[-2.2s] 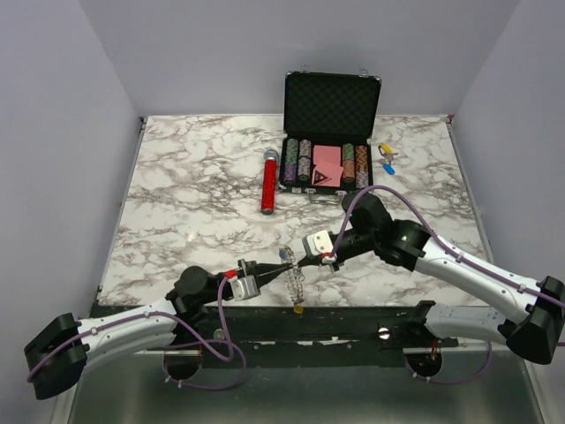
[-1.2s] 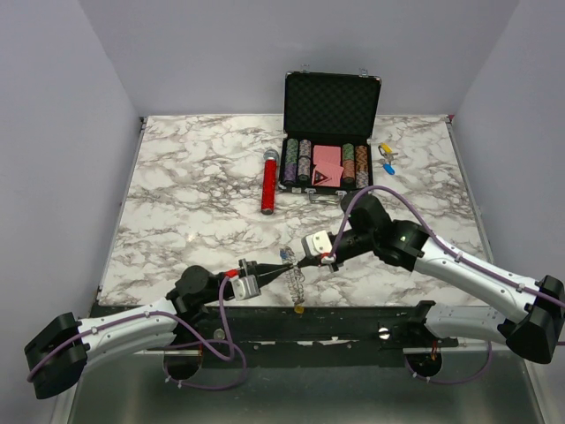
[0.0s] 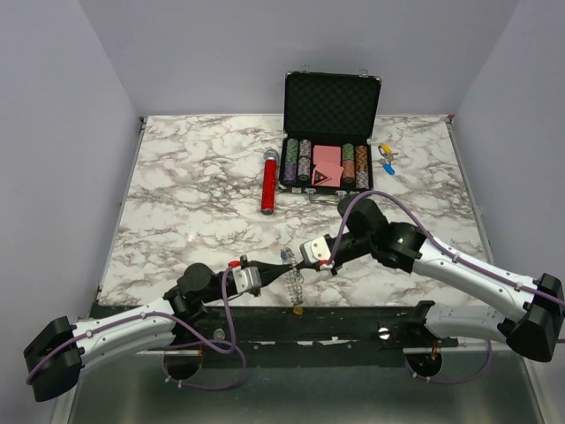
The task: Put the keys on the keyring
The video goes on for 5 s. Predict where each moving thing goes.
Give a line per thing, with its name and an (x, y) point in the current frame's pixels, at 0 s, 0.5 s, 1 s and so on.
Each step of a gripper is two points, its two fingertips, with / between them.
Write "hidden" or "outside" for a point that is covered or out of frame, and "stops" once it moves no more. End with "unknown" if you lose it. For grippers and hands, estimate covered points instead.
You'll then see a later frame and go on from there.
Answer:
large metal keyring with small rings and keys: (293, 278) (292, 277) (291, 276) (289, 274) (287, 271) (281, 265) (279, 266) (283, 269) (287, 271) stops
robot's left gripper: (292, 265)/(292, 265) (291, 264)/(291, 264) (289, 262)/(289, 262) (289, 260)/(289, 260) (287, 255)/(287, 255) (283, 251)/(283, 251) (281, 249)/(281, 249) (283, 254)/(283, 254) (287, 256)/(287, 256) stops
robot's right gripper: (296, 267)/(296, 267) (296, 267)/(296, 267) (295, 266)/(295, 266) (294, 265)/(294, 265) (292, 263)/(292, 263) (294, 266)/(293, 263) (297, 259)/(295, 249) (295, 252)/(294, 242) (293, 257)/(292, 250) stops

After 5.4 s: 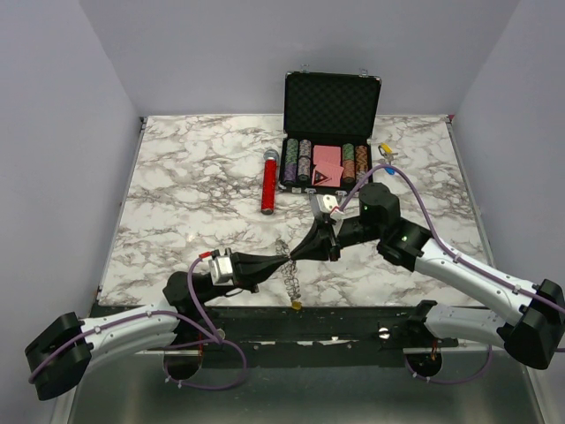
large metal keyring with small rings and keys: (290, 272) (288, 272) (292, 275) (298, 271) (304, 269) (306, 270) (306, 270) (305, 270) (304, 270) (297, 263) (287, 254)
robot's left gripper: (288, 257)/(288, 257) (289, 256)/(289, 256) (285, 258)/(285, 260) (285, 257)/(290, 270) (292, 251)/(297, 264) (301, 251)/(304, 258) (306, 256)/(306, 256) (307, 256)/(307, 258) (307, 257)/(307, 257) (291, 256)/(291, 256) (286, 236)/(286, 236)
robot's right gripper: (290, 256)/(290, 255) (291, 255)/(291, 255) (294, 259)/(294, 259) (300, 256)/(300, 256) (306, 254)/(306, 254) (307, 255)/(307, 255) (307, 255)/(307, 255) (307, 255)/(307, 255) (307, 255)/(307, 255) (306, 251)/(303, 236) (295, 240)/(293, 224)

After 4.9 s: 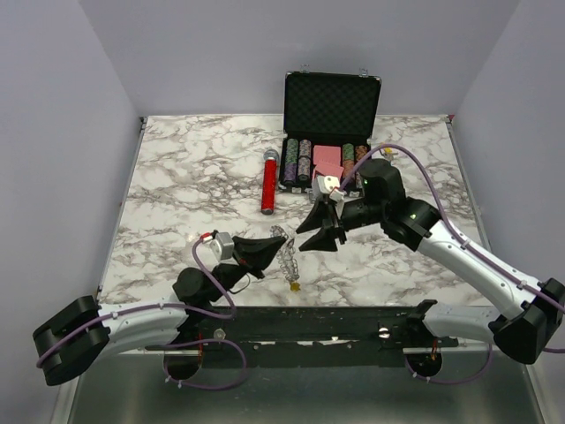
large metal keyring with small rings and keys: (287, 255) (289, 249) (291, 247) (294, 242) (290, 241) (289, 245) (290, 248) (291, 252) (292, 256) (288, 261) (290, 265)
robot's left gripper: (285, 237)/(285, 237) (286, 231)/(286, 231) (288, 227)/(288, 227) (289, 225)/(289, 225) (287, 224)/(287, 224) (286, 224)/(286, 224) (287, 226)/(287, 226) (289, 228)/(289, 228) (289, 236)/(289, 236) (289, 243)/(289, 243) (291, 247)/(291, 247)
robot's right gripper: (299, 247)/(296, 231) (292, 227)/(295, 212) (292, 228)/(296, 213) (292, 225)/(295, 216) (293, 222)/(293, 222) (292, 226)/(292, 226) (293, 232)/(293, 232) (297, 243)/(297, 237) (298, 237)/(298, 229) (296, 250)/(295, 241) (295, 251)/(293, 243)

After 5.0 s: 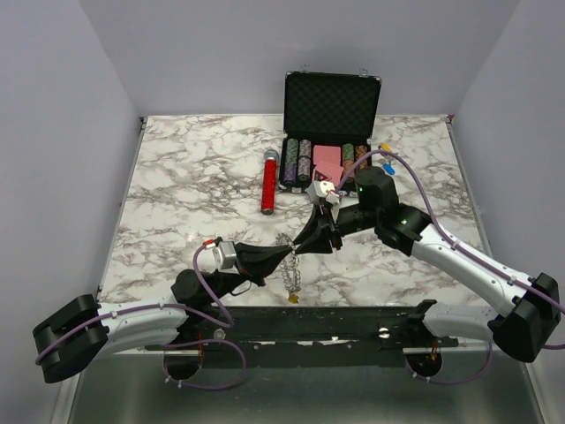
large metal keyring with small rings and keys: (290, 265) (294, 264) (294, 266) (297, 267) (303, 262) (309, 256) (312, 251) stops
robot's left gripper: (291, 247)/(291, 247) (293, 248)/(293, 248) (293, 249)/(293, 249) (290, 245)/(293, 250) (264, 233)/(278, 259) (271, 236)/(289, 262) (293, 224)/(311, 253) (314, 232)/(316, 237) (317, 232)/(319, 237) stops
robot's right gripper: (295, 251)/(293, 243) (294, 252)/(293, 245) (294, 249)/(294, 249) (296, 249)/(296, 249) (306, 244)/(306, 244) (314, 237)/(314, 237) (321, 234)/(321, 234) stops

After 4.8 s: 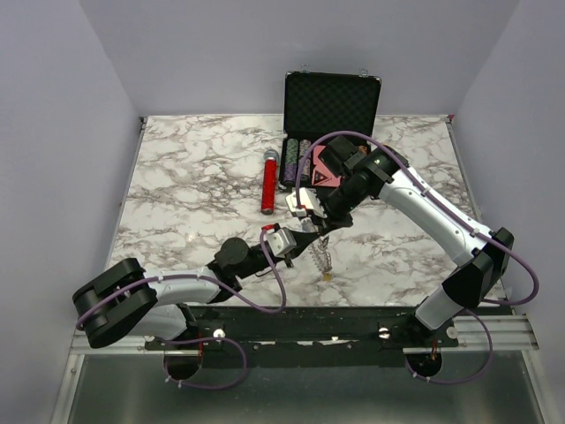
large metal keyring with small rings and keys: (318, 248) (310, 254) (304, 256) (306, 249) (303, 248) (300, 251) (301, 251) (300, 249) (301, 254) (302, 256) (308, 258)
robot's left gripper: (320, 234)/(320, 234) (316, 239)/(316, 239) (303, 240)/(303, 240) (303, 233)/(303, 233) (300, 230)/(300, 230) (300, 230)/(300, 230) (300, 230)/(300, 230) (300, 230)/(300, 230) (299, 231)/(299, 231) (291, 227)/(298, 241) (305, 240)/(310, 253)
robot's right gripper: (320, 234)/(320, 234) (322, 233)/(319, 224) (320, 229)/(318, 221) (310, 221)/(309, 214) (307, 226)/(306, 221) (304, 232)/(302, 227) (302, 230)/(302, 230) (302, 234)/(301, 232) (301, 234)/(301, 234) (308, 241)/(308, 241) (308, 242)/(308, 242)

